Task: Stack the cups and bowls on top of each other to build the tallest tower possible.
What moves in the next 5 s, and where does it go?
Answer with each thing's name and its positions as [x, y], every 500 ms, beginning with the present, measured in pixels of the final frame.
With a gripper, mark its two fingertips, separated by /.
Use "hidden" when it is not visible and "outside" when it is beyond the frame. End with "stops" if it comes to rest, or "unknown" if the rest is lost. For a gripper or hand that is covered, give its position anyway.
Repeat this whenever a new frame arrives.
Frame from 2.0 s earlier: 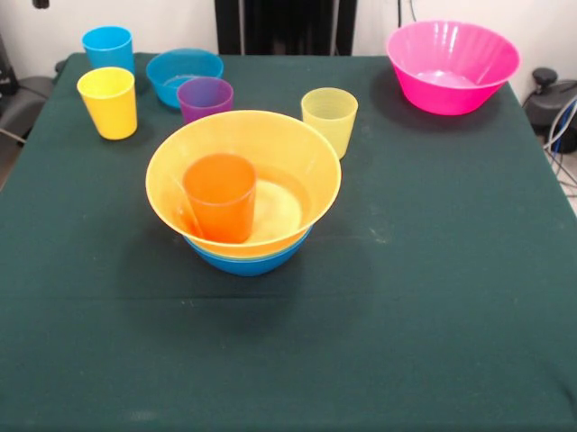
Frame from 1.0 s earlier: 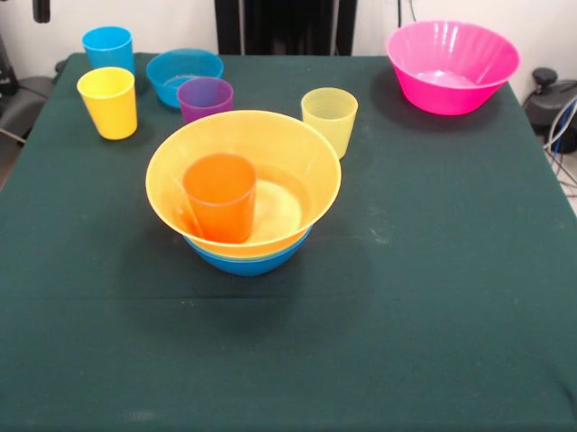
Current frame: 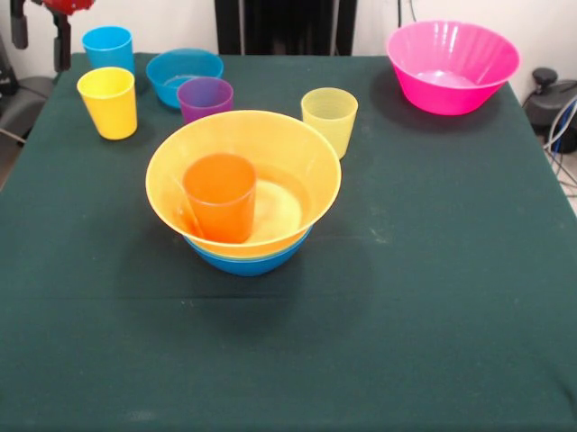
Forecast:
gripper: [57, 65]/[26, 48] [69, 80]/[38, 65] [104, 75]/[73, 61] [131, 46]/[100, 33] outside outside outside [118, 13]/[88, 1] [137, 29]/[107, 19] [155, 44]/[126, 35] [172, 64]/[143, 56]

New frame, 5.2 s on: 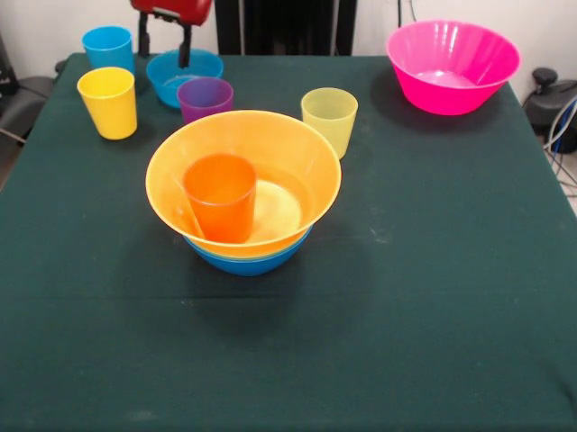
gripper: [182, 66]/[154, 59] [199, 72]/[170, 65] [187, 46]/[158, 37] [177, 12]/[146, 3] [241, 18]/[211, 10] [256, 24]/[228, 16] [226, 39]/[198, 31] [222, 71]/[195, 64] [236, 91]/[209, 85] [238, 90]/[211, 84] [228, 89]/[201, 82]

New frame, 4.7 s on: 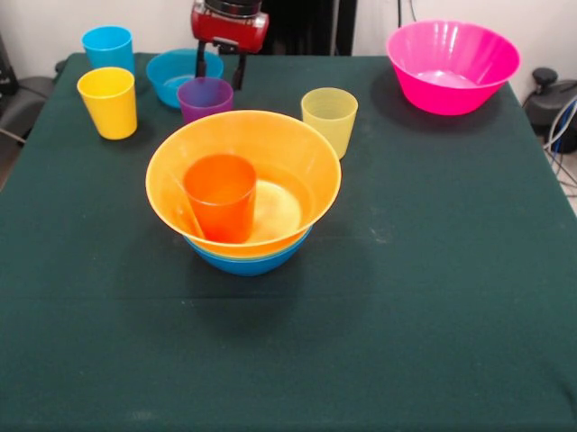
gripper: [233, 89]/[207, 83] [225, 89]/[198, 82] [229, 90]/[203, 84] [239, 98]/[213, 93] [244, 100]/[219, 95] [243, 100]/[218, 95] [233, 101]/[208, 95] [218, 90]/[191, 83] [214, 81]/[186, 74] [217, 82]/[190, 76] [225, 83]/[197, 77]

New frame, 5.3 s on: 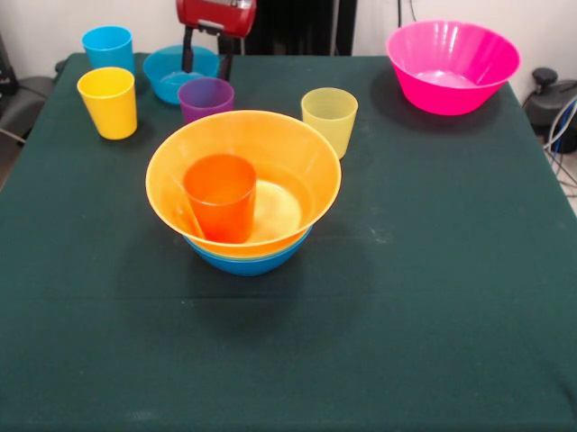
gripper: [222, 79]/[195, 72] [208, 38]/[182, 31] [201, 2]/outside [225, 9]/[198, 2] [235, 8]/[208, 2] outside outside outside [247, 3]/outside [243, 22]/[218, 17] [237, 32]/[213, 27]

